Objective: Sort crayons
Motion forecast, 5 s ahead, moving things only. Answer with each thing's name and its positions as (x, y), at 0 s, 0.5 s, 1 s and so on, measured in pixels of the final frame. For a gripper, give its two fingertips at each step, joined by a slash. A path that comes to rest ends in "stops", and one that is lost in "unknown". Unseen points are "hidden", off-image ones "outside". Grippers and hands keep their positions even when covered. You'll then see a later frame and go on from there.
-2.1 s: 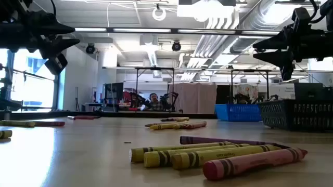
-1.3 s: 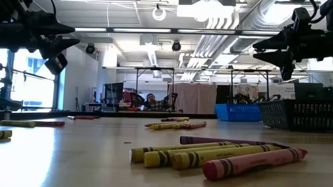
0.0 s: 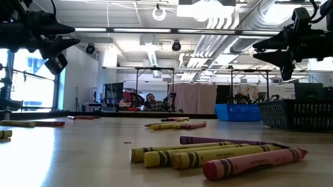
robot's right gripper: (253, 48)/(252, 56) (253, 48)/(252, 56) (253, 48)/(252, 56) (253, 49)/(252, 56) (252, 50)/(253, 56) (252, 51)/(253, 58) (252, 54)/(252, 61) (230, 75)/(230, 76) (219, 99)/(214, 97) (209, 116)/(203, 113) (208, 125)/(202, 122)

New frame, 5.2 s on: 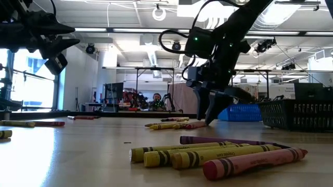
yellow crayon: (187, 125) (187, 125) (188, 125) (191, 124) (201, 95) (230, 94) hidden hidden hidden hidden hidden
pale yellow crayon: (158, 126) (158, 126) (155, 126) (142, 125) (123, 126) (112, 126) stops
yellow crayon: (162, 125) (162, 125) (162, 124) (159, 121) (152, 121) stops
robot's right gripper: (204, 124)/(198, 121) (202, 126)/(197, 123) (202, 129)/(199, 127) (201, 128)/(200, 128) (206, 92)/(206, 92) (242, 95)/(242, 95) (240, 95)/(242, 95) (220, 83)/(218, 85) (200, 94)/(194, 94) (206, 120)/(200, 119) (204, 123)/(197, 121)

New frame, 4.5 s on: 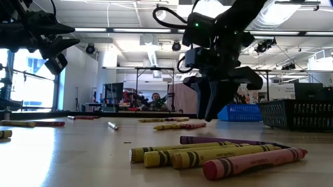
red crayon: (196, 126) (196, 126) (199, 126) (202, 126) (207, 122) (227, 103) (272, 89) hidden hidden hidden hidden
robot's right gripper: (206, 120)/(200, 119) (204, 123)/(197, 121) (204, 124)/(198, 122) (207, 131)/(200, 129) (212, 131)/(212, 131) (227, 102)/(227, 102) (278, 83)/(278, 84) (301, 95)/(301, 96) (248, 70)/(246, 74) (206, 94)/(203, 95) (183, 106)/(182, 106)

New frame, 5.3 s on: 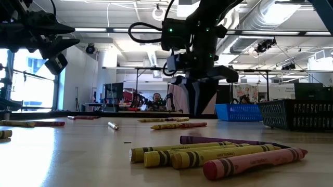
red crayon: (193, 125) (193, 125) (193, 125) (193, 125) (202, 126) (201, 126) (206, 126) (213, 127) (210, 126) (207, 126) (207, 126)
yellow crayon: (169, 126) (169, 126) (169, 126) (169, 126) (170, 126) (181, 124) (196, 113) (220, 91) hidden hidden hidden
yellow crayon: (175, 125) (175, 125) (175, 125) (175, 125) (168, 125) (151, 124) (134, 121) stops
robot's right gripper: (196, 116)/(192, 116) (190, 115)/(186, 115) (188, 120)/(183, 120) (189, 121)/(184, 120) (189, 127)/(184, 126) (192, 128)/(191, 128) (206, 111)/(206, 111) (228, 85)/(227, 85) (239, 87)/(239, 88) (235, 86)/(236, 87) (187, 92)/(186, 92)

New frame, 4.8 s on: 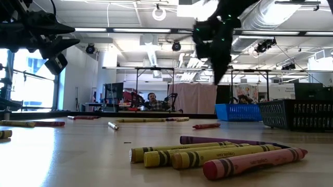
yellow crayon: (151, 121) (151, 121) (151, 121) (151, 121) (151, 121) (151, 121) (151, 121) (152, 121) (144, 101) (180, 93) (223, 94)
robot's right gripper: (214, 84)/(214, 85) (147, 93)/(147, 93) (133, 101)/(135, 101) (142, 99)/(143, 97) (159, 103)/(161, 102) (154, 114)/(155, 114) (154, 121)/(154, 120) (154, 121)/(154, 121) (143, 103)/(143, 103) (198, 84)/(198, 84) (230, 93)/(230, 93)

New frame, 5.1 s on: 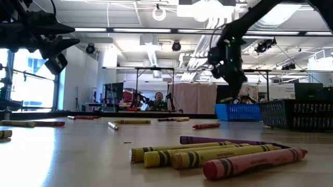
yellow crayon: (133, 122) (132, 122) (132, 122) (132, 122) (132, 122) (132, 122) (132, 122) (132, 122) (131, 122) (141, 89) (165, 73)
robot's right gripper: (235, 98)/(236, 98) (242, 106)/(243, 106) (226, 95)/(227, 96) (155, 72)/(156, 73) (138, 90)/(138, 90) (128, 113)/(128, 112) (127, 121)/(128, 121) (125, 127)/(127, 128) (122, 123)/(123, 123) (135, 90)/(135, 90) (159, 76)/(159, 76)

